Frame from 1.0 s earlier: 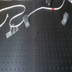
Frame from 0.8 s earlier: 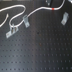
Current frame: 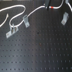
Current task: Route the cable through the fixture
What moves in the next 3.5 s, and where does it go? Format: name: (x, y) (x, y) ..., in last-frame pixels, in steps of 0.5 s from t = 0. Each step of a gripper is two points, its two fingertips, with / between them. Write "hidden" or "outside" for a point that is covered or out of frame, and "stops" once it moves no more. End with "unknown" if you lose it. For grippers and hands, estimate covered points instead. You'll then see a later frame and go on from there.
white cable with red band: (31, 13) (31, 13) (31, 13) (31, 11) stops
robot gripper: (67, 4)/(68, 3) (66, 7)/(67, 6) (66, 9)/(67, 8) (62, 11)/(63, 10) (63, 12)/(65, 11) (62, 12)/(64, 11) (63, 13)/(64, 12) (63, 15)/(64, 13)

